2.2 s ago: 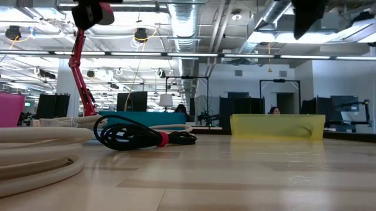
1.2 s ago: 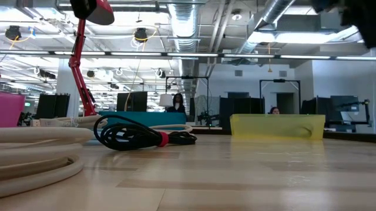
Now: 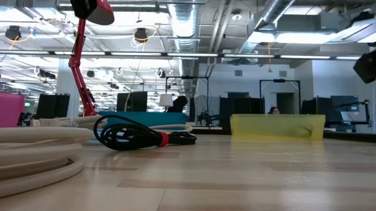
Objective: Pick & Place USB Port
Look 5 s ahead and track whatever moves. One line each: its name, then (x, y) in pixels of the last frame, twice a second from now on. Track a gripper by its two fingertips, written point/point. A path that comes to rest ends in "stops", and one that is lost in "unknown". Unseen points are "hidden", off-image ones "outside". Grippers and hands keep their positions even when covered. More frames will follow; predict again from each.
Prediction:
coiled white cable: hidden hidden hidden (352, 88) (294, 64) (236, 40) (190, 21) (188, 23) (186, 26) (186, 37) (175, 58)
robot's left gripper: outside outside outside outside outside (137, 12)/(140, 2) (164, 19)/(169, 1) (167, 16)/outside (168, 10)/(169, 9) (169, 20)/(169, 19) (162, 30)/(162, 30)
robot's right gripper: outside outside outside (361, 86)/(361, 86) (263, 42)/(263, 42) (226, 17)/(226, 17) (207, 29)/(207, 29) (199, 28)/(199, 29) (199, 29)/(199, 29) (218, 13)/(219, 19) (271, 7)/(270, 17)

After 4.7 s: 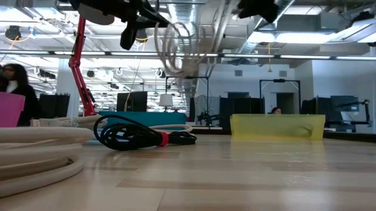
coiled white cable: (182, 49) (170, 63) (152, 82) (134, 100) (128, 110) (129, 113) (130, 115) (130, 115) (130, 115) (130, 115) hidden
robot's left gripper: (167, 25)/(167, 25) (155, 40)/(156, 40) (135, 68)/(136, 68) (122, 95)/(123, 95) (131, 84)/(136, 81) (154, 49)/(155, 44) (147, 11)/(147, 11) outside (171, 42)/(171, 42) (170, 85)/(172, 83) (164, 124)/(178, 119)
robot's right gripper: (240, 9)/(240, 17) (281, 7)/(280, 16) (285, 6)/(284, 15) (281, 10)/(281, 18) (281, 11)/(281, 19) (280, 10)/(280, 18) (278, 9)/(278, 18) (274, 13)/(275, 20) (293, 29)/(293, 34) (298, 34)/(297, 38) (298, 34)/(297, 38)

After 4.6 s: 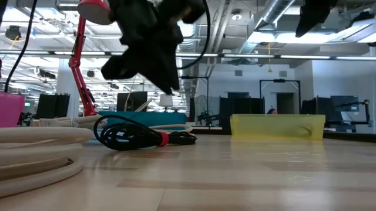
black cable with red strap: (145, 134) (143, 134) (142, 134) (141, 135) (142, 134) (151, 79) (160, 23) (161, 18) (163, 12) stops
robot's left gripper: (169, 93)/(174, 89) (164, 126)/(178, 121) (154, 140)/(167, 136) (153, 148)/(166, 143) (158, 150)/(161, 149) (177, 83)/(179, 81) (171, 19)/(172, 16) (173, 2)/outside outside outside outside
robot's right gripper: (298, 34)/(297, 38) (298, 34)/(297, 38) (297, 34)/(296, 38) (295, 35)/(295, 38) (294, 36)/(293, 38) (294, 35)/(294, 38) outside/(260, 0) outside/(210, 10) outside/(176, 7) outside/(170, 11) outside/(169, 6)

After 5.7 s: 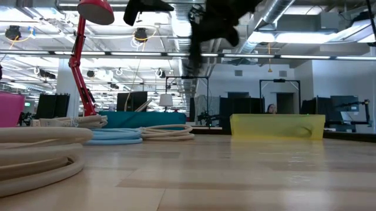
black cable with red strap: (196, 40) (242, 51) (253, 74) (254, 100) (256, 125) (257, 126) stops
robot's left gripper: (173, 9)/outside (172, 7)/outside (173, 5)/outside (173, 5)/outside (173, 5)/outside (173, 5)/outside (173, 5)/outside outside (152, 1)/(152, 0) (113, 39)/(113, 39) (88, 65)/(89, 63)
robot's right gripper: (192, 39)/(193, 41) (243, 50)/(244, 51) (251, 78)/(252, 78) (242, 109)/(243, 108) (241, 121)/(243, 120) (247, 104)/(253, 102) (256, 37)/(257, 42) outside outside outside outside

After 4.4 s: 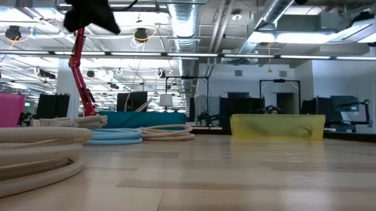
tied white cable bundle: (69, 123) (69, 123) (69, 123) (69, 123) (74, 123) (81, 124) (106, 98) (140, 62) (154, 94) (156, 110) hidden
coiled light blue cable: (109, 136) (109, 136) (109, 136) (109, 136) (117, 136) (126, 136) stops
coiled cream cable: (160, 132) (160, 132) (160, 132) (160, 132) (163, 132) (168, 132) stops
robot's left gripper: (119, 33)/(119, 33) (88, 60)/(89, 59) (77, 90)/(81, 88) (63, 116)/(66, 116) (66, 127)/(67, 127) (80, 126)/(80, 126) (111, 85)/(111, 85) (147, 51)/(147, 51) (162, 82)/(162, 82) (165, 102)/(165, 102) (169, 100)/(174, 97)
robot's right gripper: outside outside outside (268, 4)/(268, 4) (267, 5)/(267, 5) (268, 6)/(268, 6) (272, 12)/(272, 12) (268, 15)/(268, 15) (268, 16)/(268, 16) (271, 19)/(271, 19) (274, 21)/(274, 21)

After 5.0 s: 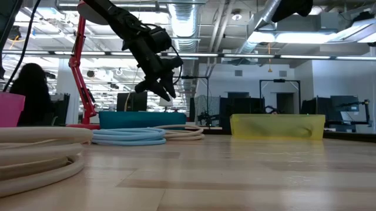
coiled light blue cable: (128, 137) (128, 137) (128, 137) (128, 137) (128, 137) (128, 137) (128, 137) (128, 137) (118, 135) (105, 81) (52, 45)
robot's left gripper: (169, 100)/(174, 97) (173, 49)/(174, 48) (149, 18)/(149, 18) (132, 28)/(132, 28) (132, 62)/(129, 58) (127, 99)/(120, 99) (120, 125)/(112, 126) (106, 147)/(98, 149) (107, 147)/(106, 147) (130, 64)/(131, 62) (63, 27)/(64, 24)

